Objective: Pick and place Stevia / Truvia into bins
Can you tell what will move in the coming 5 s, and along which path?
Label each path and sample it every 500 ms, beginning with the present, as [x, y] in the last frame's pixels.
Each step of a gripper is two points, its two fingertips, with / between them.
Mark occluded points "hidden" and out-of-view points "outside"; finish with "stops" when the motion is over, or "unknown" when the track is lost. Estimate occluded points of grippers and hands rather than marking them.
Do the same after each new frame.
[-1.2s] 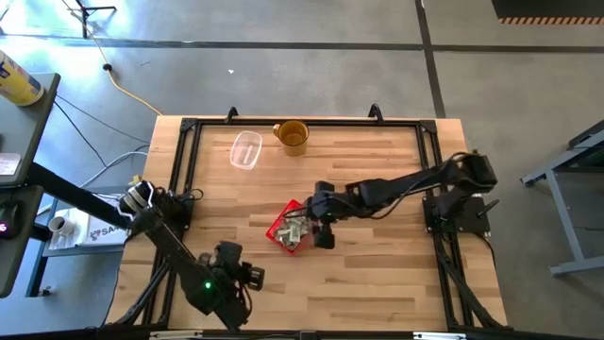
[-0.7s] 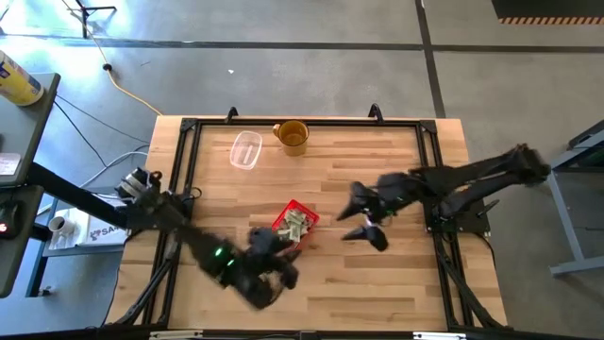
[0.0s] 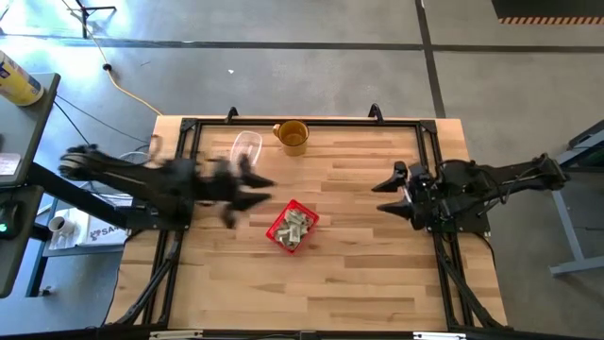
robot's left gripper: [282, 183]/[280, 196] [231, 165]/[229, 175] [239, 181]/[237, 189] [240, 181]/[240, 188] [240, 181]/[239, 187] [240, 182]/[240, 189] [240, 183]/[240, 189] [240, 186]/[241, 197] [240, 196]/[237, 206] [239, 191]/[238, 202] [239, 191]/[238, 202]
robot's right gripper: [376, 208]/[371, 192] [363, 186]/[363, 173] [355, 175]/[358, 164] [366, 185]/[363, 173] [380, 192]/[377, 179] [380, 195]/[378, 183] [379, 200]/[378, 187] [380, 208]/[378, 190] [385, 213]/[379, 197] stops

